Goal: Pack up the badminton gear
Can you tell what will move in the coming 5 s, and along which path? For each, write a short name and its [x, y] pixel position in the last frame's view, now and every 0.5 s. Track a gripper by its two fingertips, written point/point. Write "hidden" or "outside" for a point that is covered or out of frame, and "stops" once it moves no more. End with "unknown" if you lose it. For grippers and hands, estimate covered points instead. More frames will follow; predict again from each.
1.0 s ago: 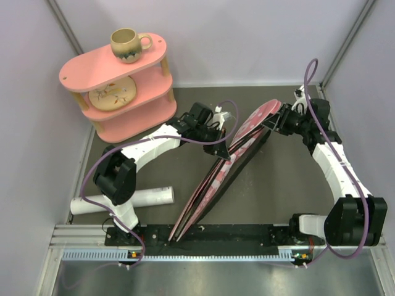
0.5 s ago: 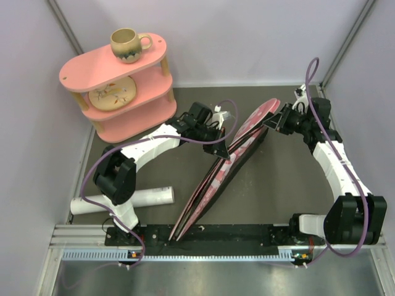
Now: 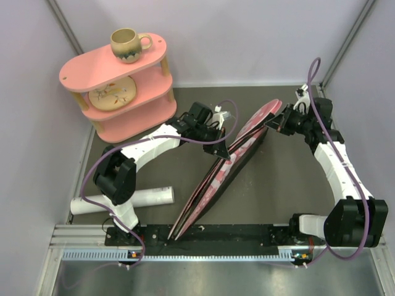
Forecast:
pink racket bag: [228, 162] [225, 168] [225, 167] [225, 166] [227, 166] [233, 152] [237, 143] [236, 142] [226, 145] [217, 149] [223, 155]
robot's left gripper: [229, 158]/[229, 158] [230, 157]/[230, 157] [229, 146]/[235, 148] [244, 124]/[252, 125] [254, 125]/[254, 125] [252, 114]/[252, 114] [249, 106]/[249, 106] [244, 105]/[244, 105] [239, 103]/[239, 103] [228, 101]/[228, 101] [251, 121]/[251, 121]
robot's right gripper: [266, 124]/[266, 124] [242, 143]/[242, 143] [241, 140]/[241, 140] [241, 140]/[241, 140] [241, 140]/[241, 140] [218, 164]/[218, 164] [193, 207]/[193, 207] [189, 222]/[189, 222] [190, 222]/[192, 219] [232, 178]/[241, 174] [256, 174]/[265, 172]

